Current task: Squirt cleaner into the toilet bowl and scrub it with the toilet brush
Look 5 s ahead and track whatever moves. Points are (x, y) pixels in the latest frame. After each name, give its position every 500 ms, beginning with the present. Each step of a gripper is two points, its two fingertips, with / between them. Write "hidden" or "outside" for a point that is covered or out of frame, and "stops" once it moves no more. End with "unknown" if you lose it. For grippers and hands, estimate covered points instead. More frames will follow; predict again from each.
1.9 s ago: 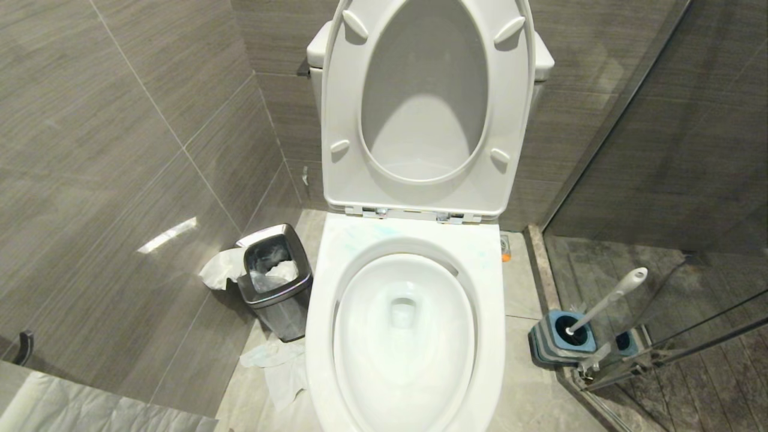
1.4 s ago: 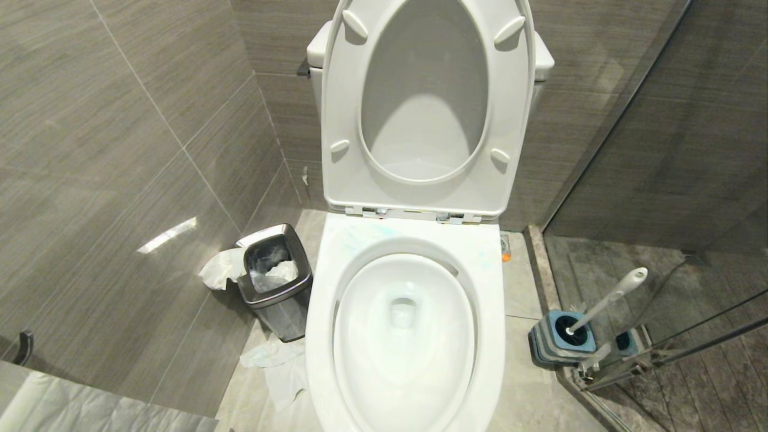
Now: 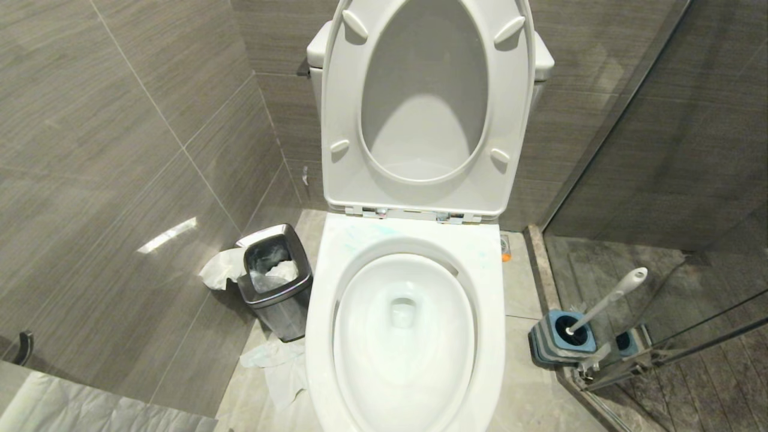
robot's right gripper: outside outside outside outside outside (688, 268)/(690, 268) (638, 282)/(640, 282) (603, 297)/(604, 297) (601, 327)/(602, 327) (606, 326)/(606, 326) (596, 316)/(597, 316)

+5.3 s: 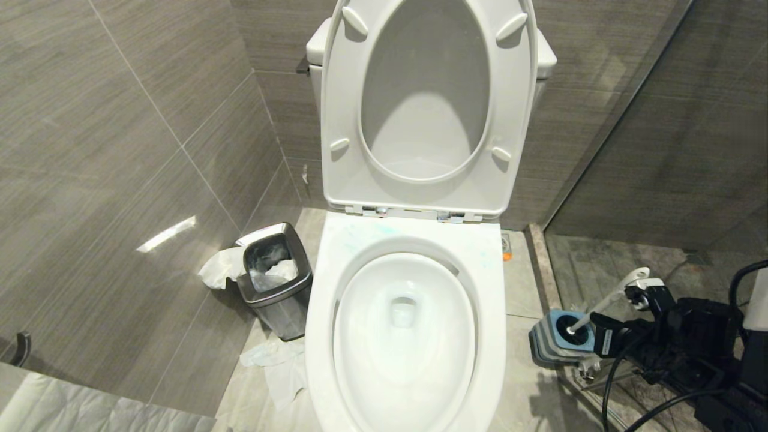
robot's right gripper: (593, 316)/(594, 316) (588, 317)/(589, 317) (583, 310)/(584, 310) (579, 311)/(580, 311) (574, 308)/(575, 308) (557, 314)/(582, 314) (551, 318)/(588, 318) (544, 316)/(585, 315) (542, 312)/(584, 311) (537, 307)/(579, 306) (528, 297)/(569, 294)

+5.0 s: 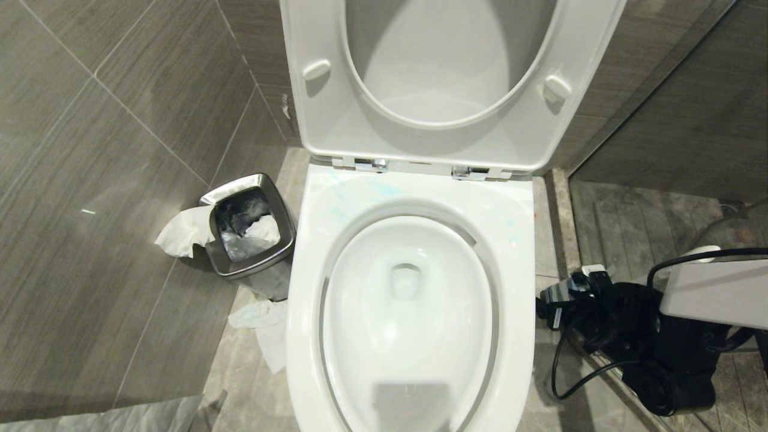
robot's right gripper: (528, 297)/(569, 294) (520, 285)/(561, 280) (520, 279)/(561, 274) (513, 253)/(554, 246) (507, 236)/(547, 228) (508, 233)/(549, 225) (512, 216)/(555, 210) (511, 209)/(553, 204) (503, 200)/(545, 194) (499, 191)/(541, 184) (497, 181)/(539, 174)

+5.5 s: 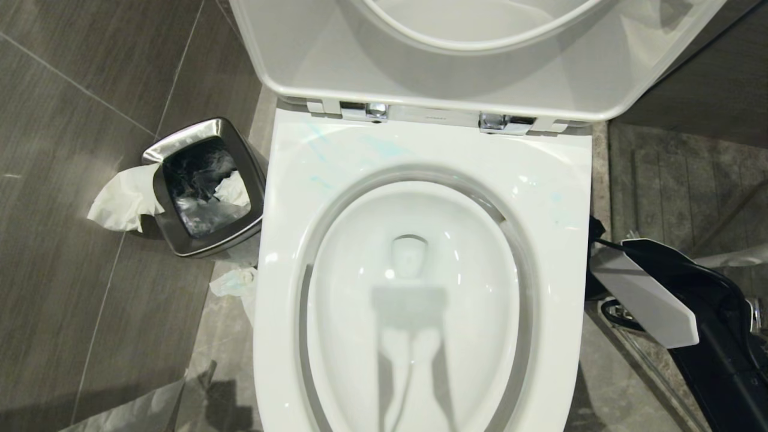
white cleaner bottle with orange cap: hidden hidden hidden hidden hidden hidden hidden (569, 176) (612, 150) (650, 148) (688, 146)
robot's right gripper: (495, 185)/(538, 177) (496, 182)/(539, 174) (494, 181)/(538, 173) (494, 180)/(537, 171) (502, 177)/(530, 171) (507, 175)/(529, 171) (521, 168)/(544, 164) (550, 151)/(577, 146) (592, 129)/(623, 125) (658, 116)/(698, 115) (716, 111)/(761, 112)

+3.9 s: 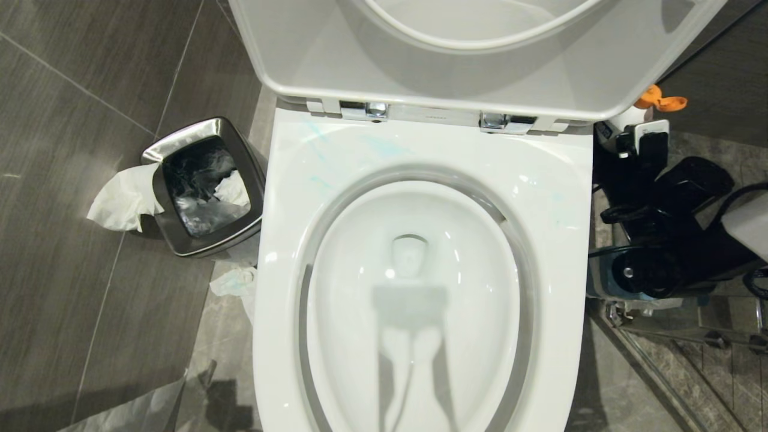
white cleaner bottle with orange cap: (602, 150) (640, 148) (678, 147) (715, 144) (742, 120) (764, 120) (767, 125) (767, 132) (767, 151) (767, 170) (767, 193)
robot's right gripper: (580, 134)/(610, 130) (639, 118)/(677, 116) (704, 111)/(748, 111) (754, 89)/outside outside outside outside outside outside outside outside

